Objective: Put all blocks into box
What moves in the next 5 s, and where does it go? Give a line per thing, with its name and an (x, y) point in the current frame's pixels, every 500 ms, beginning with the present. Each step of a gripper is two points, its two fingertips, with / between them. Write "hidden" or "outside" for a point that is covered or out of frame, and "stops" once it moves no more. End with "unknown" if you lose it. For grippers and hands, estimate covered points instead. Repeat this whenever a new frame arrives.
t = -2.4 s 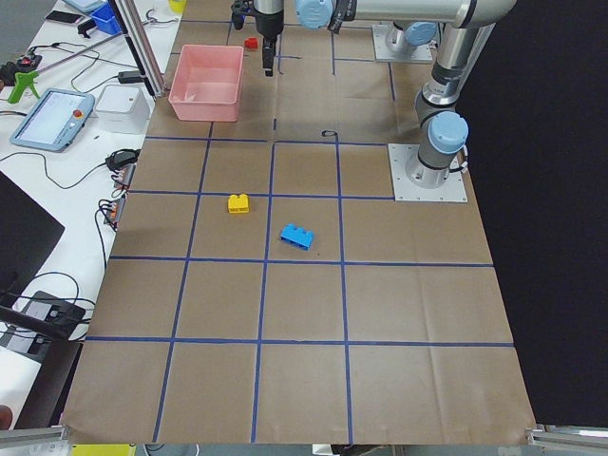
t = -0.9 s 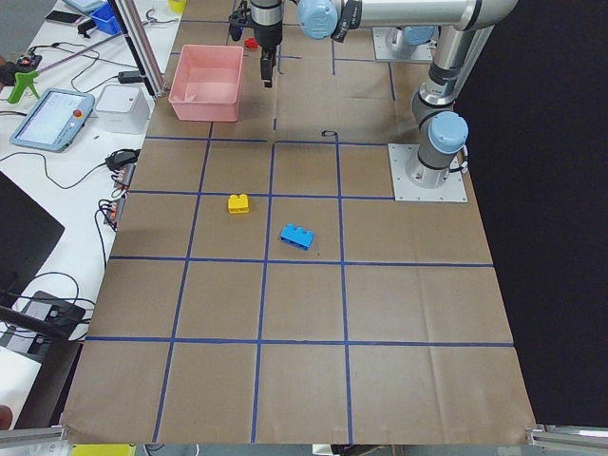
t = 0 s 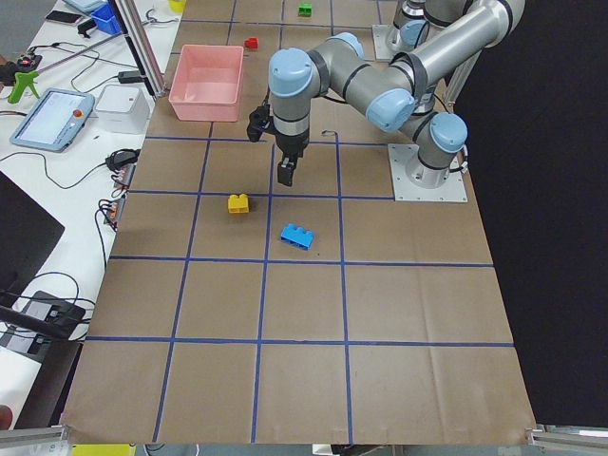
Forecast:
blue block: (296, 237) (296, 237) (296, 237) (296, 237) (296, 237) (294, 237) (291, 237) (286, 233) (272, 199) (254, 154) (235, 106)
robot's left gripper: (288, 187)/(299, 160) (287, 211)/(302, 186) (288, 225)/(302, 203) (286, 237)/(299, 215) (287, 242)/(297, 219) (289, 243)/(298, 222) (290, 241)/(297, 227) (280, 239)/(287, 224) (264, 213)/(269, 195) (246, 161)/(248, 143) (230, 112)/(230, 97)
robot's right gripper: outside outside outside outside outside (302, 8)/outside (307, 12)/(308, 2) (309, 13)/(309, 5) (309, 10)/(309, 7) outside outside

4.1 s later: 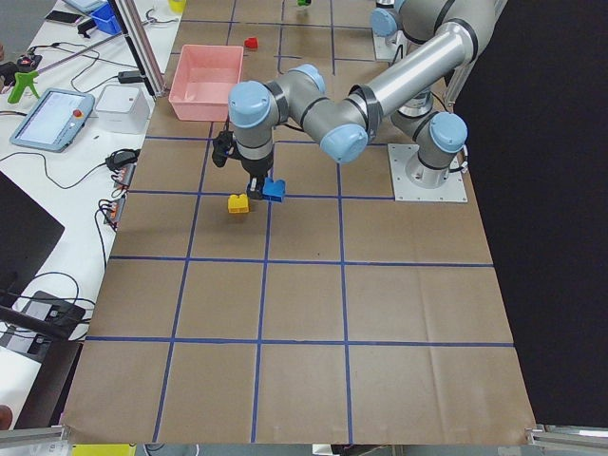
blue block: (268, 190) (249, 142) (230, 93) (226, 87) (222, 83) (218, 81) (213, 79) (205, 62) (207, 76) (201, 91) (197, 101)
green block: (304, 1) hidden hidden hidden hidden hidden hidden (210, 82) stops
robot's left gripper: (260, 200)/(265, 182) (242, 147)/(244, 131) (226, 100)/(226, 86) (218, 87)/(218, 74) (218, 89)/(218, 76) (215, 89)/(215, 76) (207, 85)/(206, 72) (204, 68)/(202, 56) (205, 82)/(204, 71) (206, 83)/(203, 66) (206, 68)/(203, 49)
robot's right gripper: (308, 7)/(308, 5) outside outside (260, 7)/(258, 7) (230, 24)/(228, 24) (223, 37)/(214, 34) (231, 32)/(218, 27) (242, 17)/(232, 7) (251, 21)/(250, 9) (249, 34)/(250, 23) (251, 46)/(253, 35)

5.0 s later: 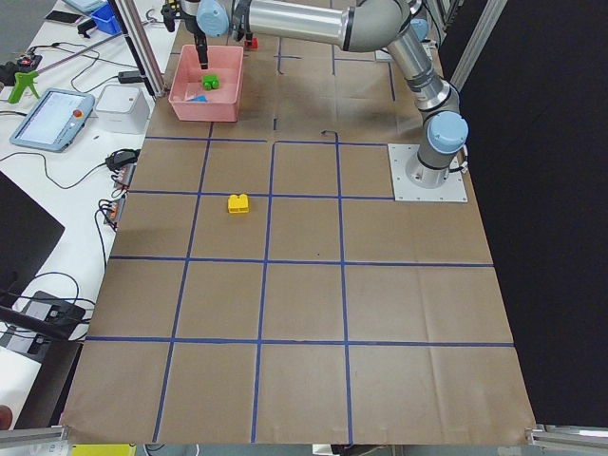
yellow block: (238, 203) (238, 203) (238, 203) (238, 203) (238, 203) (238, 203) (238, 202) (234, 196) (231, 189) (223, 148) (213, 95)
red block: (251, 43) hidden hidden hidden hidden hidden (200, 34) (195, 61) (189, 89) (187, 96) (187, 96)
robot's left gripper: (206, 68)/(203, 49) (210, 88)/(211, 68) (214, 122)/(217, 100) (222, 166)/(225, 142) (228, 194)/(231, 172) (235, 206)/(235, 185) (236, 211)/(236, 190) (237, 211)/(238, 194) (232, 202)/(232, 187) (217, 168)/(218, 153) (206, 101)/(207, 87)
robot's right gripper: (251, 46)/(252, 35) (254, 48)/(255, 37) (255, 48)/(256, 38) (255, 46)/(255, 40) (249, 34)/(249, 29) (230, 18)/(229, 14) (204, 37)/(200, 34) (196, 53)/(190, 48) (211, 49)/(201, 40) (229, 21)/(220, 12) outside

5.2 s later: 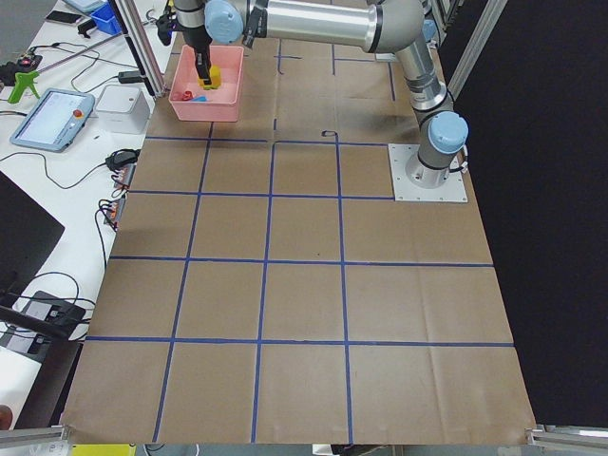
yellow block: (210, 78) (209, 77) (209, 76) (216, 84) (224, 92) (230, 99) stops
robot's left gripper: (209, 81)/(210, 68) (217, 58)/(216, 46) (209, 81)/(209, 70) (205, 87)/(205, 73) (211, 71)/(212, 53) (244, 73)/(249, 53) (275, 76)/(280, 57) stops
robot's right gripper: outside outside outside outside outside (302, 0)/outside (302, 0)/outside (302, 0)/outside (301, 6)/outside (300, 5)/outside outside

